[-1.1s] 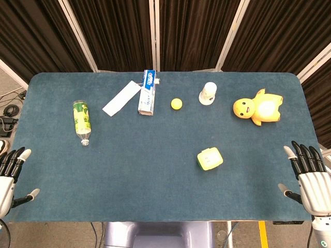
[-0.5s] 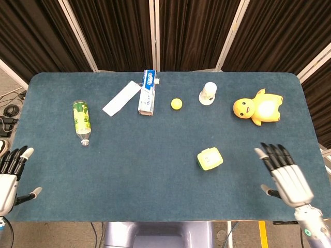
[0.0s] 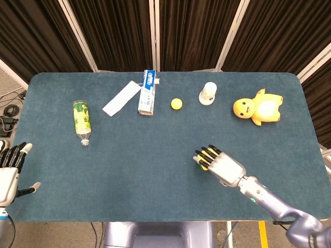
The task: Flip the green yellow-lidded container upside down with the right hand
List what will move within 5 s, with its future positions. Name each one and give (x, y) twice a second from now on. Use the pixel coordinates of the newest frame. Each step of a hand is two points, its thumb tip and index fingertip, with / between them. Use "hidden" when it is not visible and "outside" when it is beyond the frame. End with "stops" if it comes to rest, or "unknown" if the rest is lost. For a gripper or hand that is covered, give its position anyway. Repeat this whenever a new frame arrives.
green container with yellow lid: (209, 159) (209, 159) (209, 158) (204, 156) (206, 157) (210, 162) (217, 164) stops
right robot hand: (210, 174)/(194, 158) (200, 168)/(183, 154) (199, 165)/(188, 156) (198, 162)/(189, 146) (199, 164)/(199, 149) (204, 170)/(200, 150) (226, 174)/(217, 148) (230, 179)/(214, 151) (217, 174)/(200, 155) (210, 171)/(196, 157) (210, 171)/(201, 159)

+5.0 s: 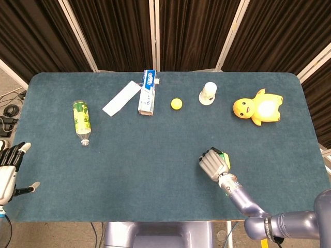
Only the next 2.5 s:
green container with yellow lid: (218, 163) (207, 161) (206, 161) (209, 167) (207, 170) (207, 170)
left robot hand: (39, 183)/(30, 144) (42, 184)/(34, 145) (46, 187)/(39, 146) (46, 186)/(38, 146) (44, 186)/(36, 146) (42, 185)/(33, 146)
right robot hand: (210, 171)/(201, 159) (205, 172)/(192, 154) (204, 170)/(198, 150) (211, 174)/(204, 151) (226, 177)/(219, 144) (241, 177)/(237, 141)

